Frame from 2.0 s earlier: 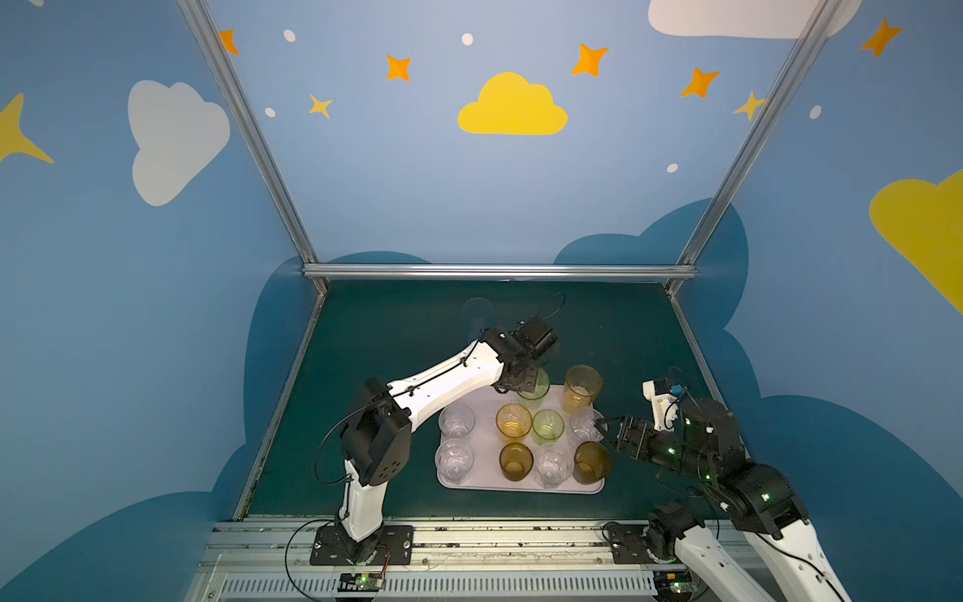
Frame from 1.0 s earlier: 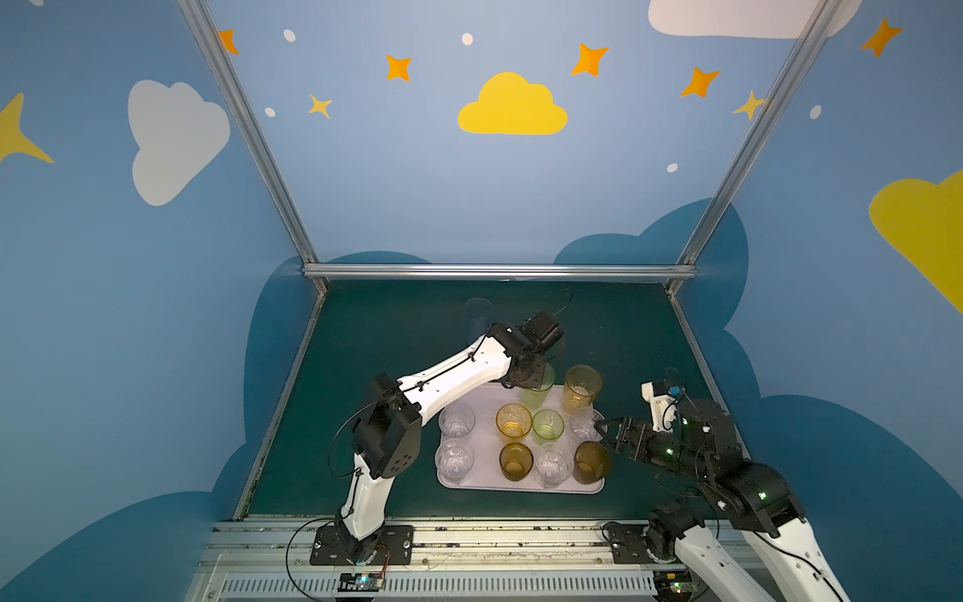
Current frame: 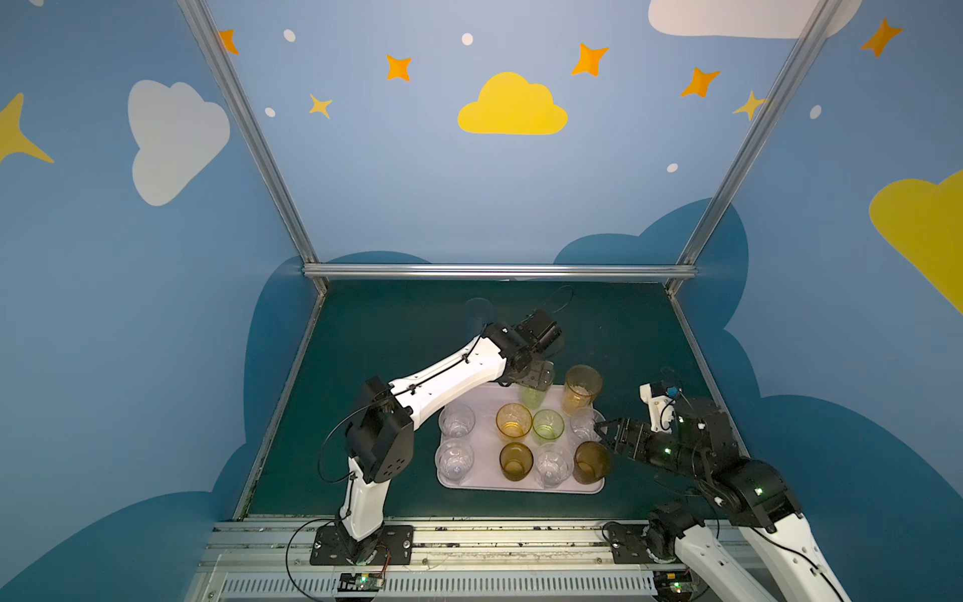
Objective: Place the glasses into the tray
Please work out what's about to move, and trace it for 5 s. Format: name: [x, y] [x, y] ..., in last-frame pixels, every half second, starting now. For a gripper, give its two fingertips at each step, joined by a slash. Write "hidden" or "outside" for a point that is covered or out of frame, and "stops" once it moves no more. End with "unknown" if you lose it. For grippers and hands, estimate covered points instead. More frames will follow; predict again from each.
robot's left gripper: [503, 365]/[539, 380] [491, 352]/[530, 366] [453, 370]/[495, 378] [412, 397]/[454, 398] [404, 407]/[445, 406] [418, 410]/[456, 410] [419, 408]/[456, 405] [417, 405]/[454, 401] stops
robot's right gripper: [596, 425]/[620, 434] [592, 425]/[616, 434] [585, 411]/[608, 421] [569, 379]/[593, 391] [543, 359]/[569, 367] [509, 332]/[535, 338] [484, 314]/[510, 319] [488, 309]/[506, 313] [491, 306]/[501, 309] stops

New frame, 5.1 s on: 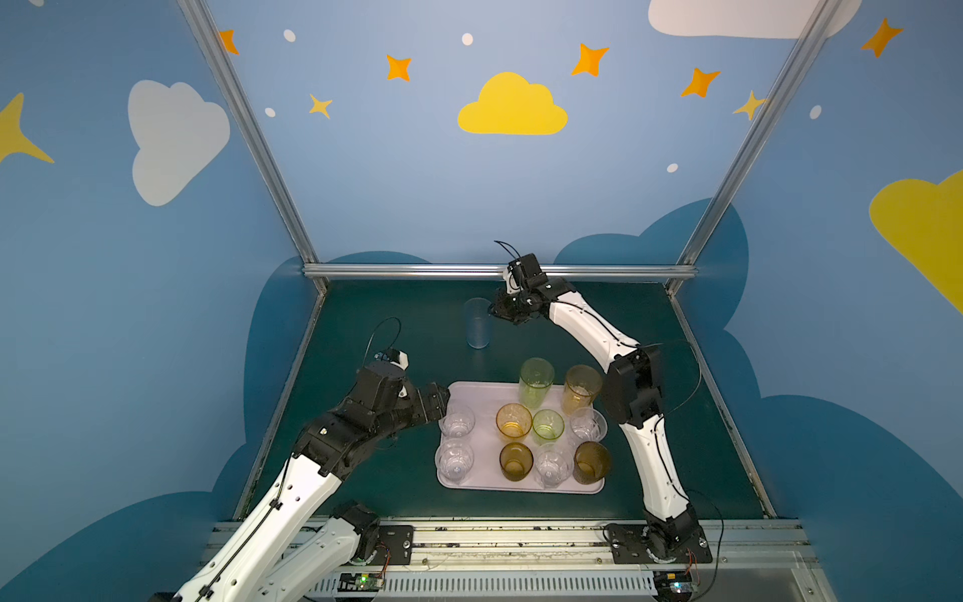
tall blue glass: [479, 324] [479, 324] [479, 325] [477, 326] [476, 328] [480, 325] [486, 321] [493, 342] [489, 360] [485, 373] [484, 381]
robot's left gripper: [412, 402]/[449, 396] [411, 403]/[448, 397] [407, 402]/[444, 396] [403, 401]/[441, 395] [402, 402]/[439, 397] [402, 403]/[439, 396] [407, 406]/[442, 398] [406, 414]/[440, 404] [402, 421]/[436, 411] stops
robot's right gripper: [488, 310]/[495, 312] [490, 310]/[495, 312] [489, 312]/[495, 313] [493, 316]/[495, 316] [495, 319]/[496, 319] [499, 322]/[499, 322] [507, 312]/[507, 312] [517, 336]/[517, 336] [509, 350]/[510, 350] [503, 365]/[503, 365] [502, 370]/[503, 370]

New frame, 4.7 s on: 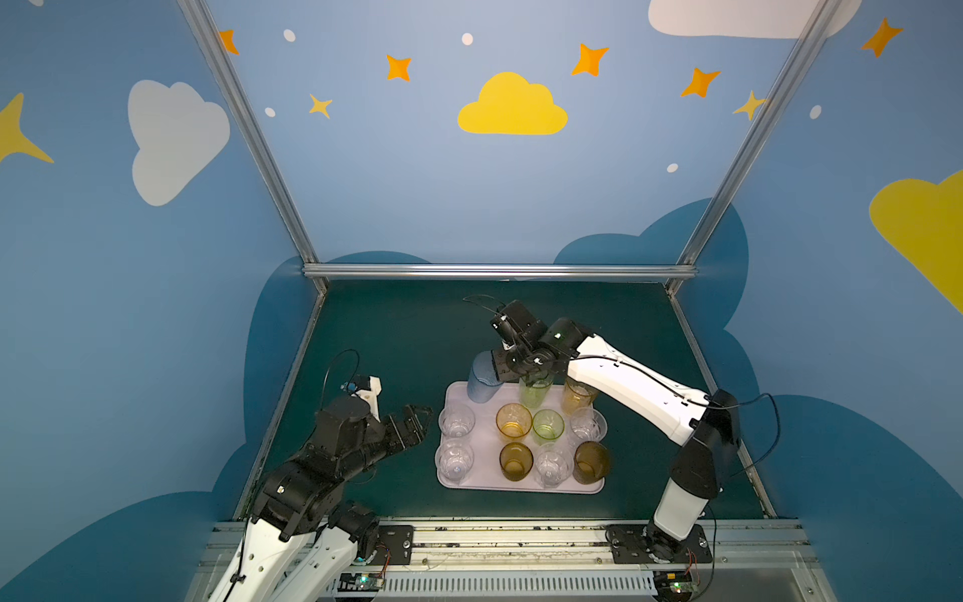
robot's left gripper: [399, 425]/[434, 414] [400, 428]/[434, 417] [399, 428]/[434, 417] [399, 428]/[433, 417] [399, 429]/[433, 418] [398, 429]/[433, 418] [399, 429]/[433, 418] [400, 426]/[434, 415] [400, 408]/[435, 395] [381, 383]/[418, 367] [339, 372]/[380, 353]
robot's right gripper: [502, 365]/[502, 365] [502, 372]/[502, 372] [500, 377]/[500, 376] [499, 378]/[499, 378] [498, 378]/[498, 377] [486, 384]/[508, 377] [481, 366]/[511, 358] [500, 348]/[533, 340] [562, 347]/[599, 344] [623, 348]/[664, 350] [653, 363]/[693, 372]

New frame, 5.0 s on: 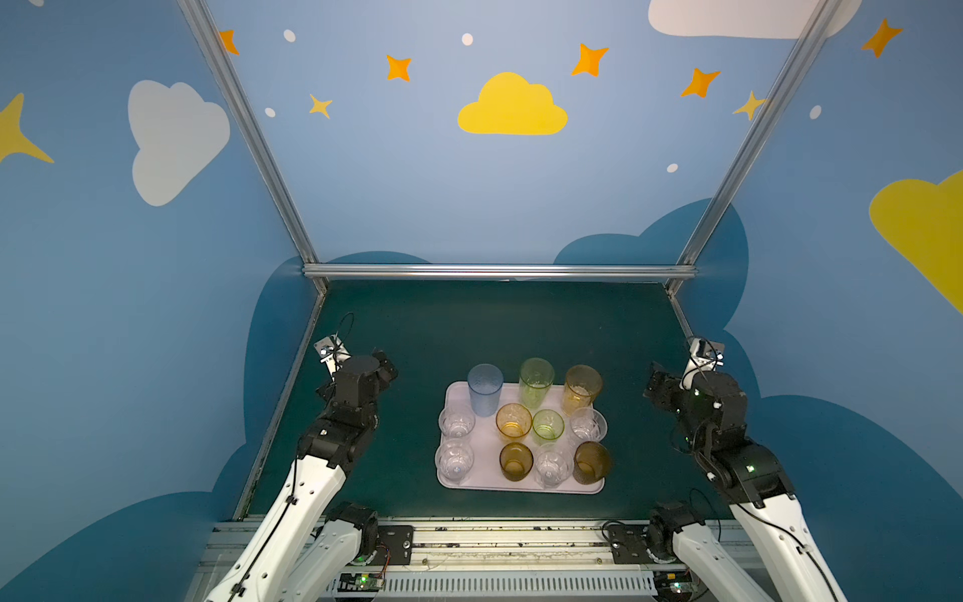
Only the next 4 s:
robot's left gripper: [339, 372]/[380, 353] [334, 387]/[371, 368] [348, 382]/[385, 372] [361, 373]/[397, 368] stops
robot's right gripper: [653, 363]/[694, 372] [655, 363]/[691, 378] [654, 371]/[687, 388] [663, 369]/[696, 387] [660, 370]/[692, 387] [651, 368]/[682, 382] [627, 365]/[659, 372] [614, 363]/[645, 365] [613, 363]/[644, 364]

